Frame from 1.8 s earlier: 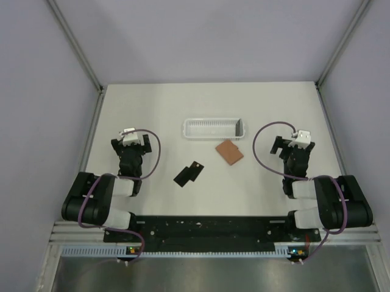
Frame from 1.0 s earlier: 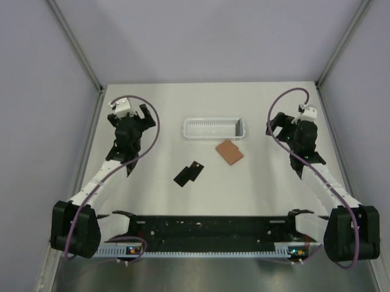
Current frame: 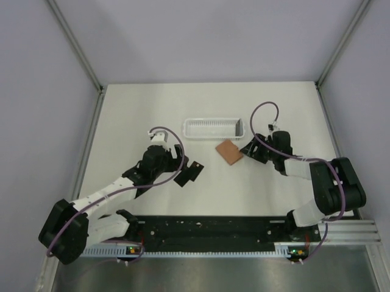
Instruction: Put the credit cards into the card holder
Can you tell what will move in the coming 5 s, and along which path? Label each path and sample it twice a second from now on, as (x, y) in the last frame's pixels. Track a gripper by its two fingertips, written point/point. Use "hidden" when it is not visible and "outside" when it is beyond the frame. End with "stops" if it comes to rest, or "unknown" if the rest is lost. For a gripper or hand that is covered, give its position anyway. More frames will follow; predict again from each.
brown leather card holder: (229, 152) (226, 152) (225, 153) (225, 154) (225, 154) (225, 154) (225, 154) (228, 156) (232, 164) (240, 170) (233, 169)
robot's left gripper: (170, 160)/(187, 159) (175, 161)/(192, 161) (178, 163)/(195, 163) (186, 164)/(201, 165) (204, 154)/(210, 155) (211, 153)/(217, 154) (215, 153)/(220, 154) (209, 155)/(221, 157) (196, 144)/(213, 145) (184, 147)/(200, 147) (187, 158)/(201, 159)
robot's right gripper: (240, 151)/(249, 155) (235, 151)/(239, 153) (233, 162)/(233, 162) (240, 170)/(248, 173) (233, 159)/(243, 164) (231, 154)/(237, 158) (229, 153)/(233, 156) (233, 156)/(233, 156) (240, 163)/(240, 163) (248, 174)/(248, 174) (244, 174)/(244, 174)

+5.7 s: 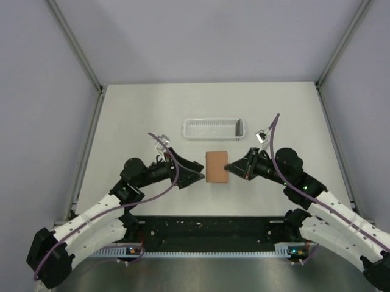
brown leather card holder: (217, 167) (213, 165) (211, 165) (206, 157) (204, 156) (219, 172) (222, 175) (225, 174) (228, 166) (234, 155) (235, 147)
robot's left gripper: (200, 166)/(204, 174) (202, 167)/(205, 175) (205, 172)/(205, 173) (197, 164)/(198, 165) (194, 163)/(195, 164) (212, 181)/(212, 182) (213, 178)/(213, 179) (215, 178)/(215, 178) (183, 160)/(205, 171) (181, 153)/(192, 160) (204, 159)/(210, 164)
robot's right gripper: (226, 167)/(226, 167) (221, 166)/(221, 166) (220, 164)/(220, 164) (226, 158)/(231, 156) (224, 157)/(234, 160) (225, 158)/(235, 163) (230, 161)/(242, 166) (229, 167)/(232, 169) (234, 159)/(234, 159) (242, 150)/(242, 150) (244, 142)/(244, 142)

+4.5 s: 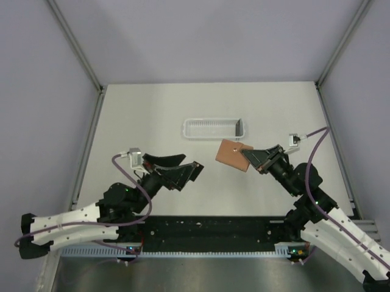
brown leather card holder: (234, 155) (235, 147) (229, 151) (230, 154) (228, 169) (226, 189) (228, 192) (227, 183) (226, 173) stops
robot's left gripper: (185, 155)/(196, 163) (205, 160)/(211, 165) (213, 160)/(218, 166) (221, 158)/(221, 159) (217, 161)/(217, 162) (214, 192)/(214, 193) (217, 191)/(217, 192) (212, 175)/(216, 187) (215, 170)/(218, 177) (220, 171)/(220, 171) (221, 171)/(222, 172)
robot's right gripper: (242, 149)/(242, 150) (243, 142)/(243, 142) (237, 146)/(237, 146) (237, 149)/(237, 149) (237, 161)/(244, 156) (231, 179)/(238, 169) (229, 187)/(231, 179) (229, 176)/(229, 176) (231, 165)/(231, 165) stops

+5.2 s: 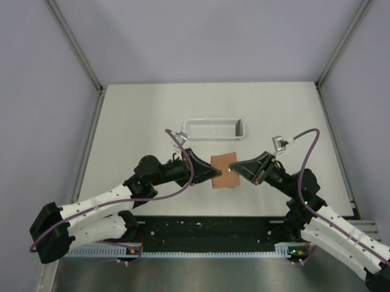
brown leather card holder: (225, 170) (220, 170) (213, 167) (213, 168) (211, 165) (218, 171) (228, 183) (223, 187) stops
robot's left gripper: (222, 171)/(222, 172) (214, 165)/(214, 165) (210, 168)/(210, 168) (210, 169)/(211, 169) (206, 166)/(207, 166) (211, 172)/(212, 172) (227, 183)/(232, 184) (206, 170)/(220, 173) (174, 161)/(193, 161) (168, 178)/(183, 176) (172, 173)/(177, 172)
robot's right gripper: (229, 164)/(229, 164) (229, 159)/(233, 158) (216, 167)/(223, 167) (217, 166)/(223, 167) (232, 170)/(238, 171) (239, 167)/(246, 168) (241, 169)/(250, 171) (243, 169)/(254, 172) (240, 155)/(251, 156) (208, 164)/(212, 163) (191, 161)/(191, 161)

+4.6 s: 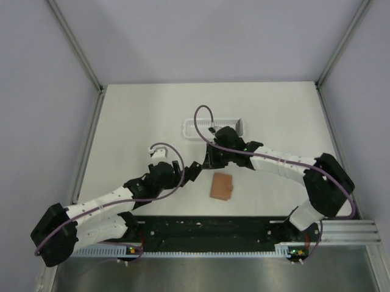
black credit card with chip: (194, 171) (194, 171) (194, 171) (195, 173) (198, 177) stops
plain black credit card: (183, 176) (183, 176) (183, 176) (184, 179) (187, 187) (195, 191) stops
robot's left gripper: (168, 178)/(183, 176) (174, 171)/(175, 171) (175, 171)/(175, 171) (178, 173)/(178, 173) (179, 180)/(179, 180) (187, 190)/(187, 190) (186, 191)/(186, 191) (196, 189)/(196, 189) (200, 202)/(200, 202) (189, 195)/(191, 195) (184, 189)/(185, 189)
robot's right gripper: (202, 167)/(204, 167) (188, 160)/(188, 160) (187, 164)/(187, 164) (187, 169)/(187, 169) (186, 177)/(186, 177) (197, 174)/(197, 174) (209, 178)/(210, 178) (215, 183)/(216, 183) (213, 185)/(214, 185) (202, 182)/(204, 182) (207, 183)/(209, 183)

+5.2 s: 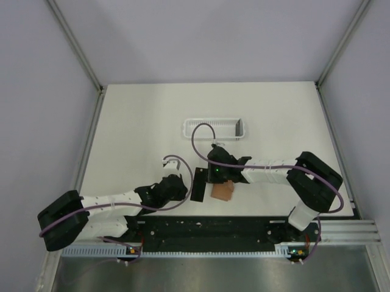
plain black credit card: (197, 192) (199, 192) (202, 200) (204, 206) (204, 207) (204, 207) (205, 207) (205, 207) (203, 192) (203, 186) (200, 190)
robot's left gripper: (186, 189)/(187, 189) (193, 189)/(193, 189) (194, 193)/(194, 193) (195, 196)/(195, 196) (196, 199)/(196, 199) (197, 200)/(197, 200) (199, 202)/(199, 202) (199, 204)/(199, 204) (177, 188)/(189, 187) (186, 182)/(194, 185) (198, 188)/(200, 190)
robot's right gripper: (206, 180)/(208, 180) (202, 180)/(204, 180) (200, 187)/(202, 187) (203, 195)/(206, 195) (211, 196)/(216, 196) (209, 216)/(217, 217) (204, 215)/(210, 217) (207, 215)/(207, 215) (207, 198)/(207, 198) (206, 193)/(206, 193) (204, 198)/(204, 198)

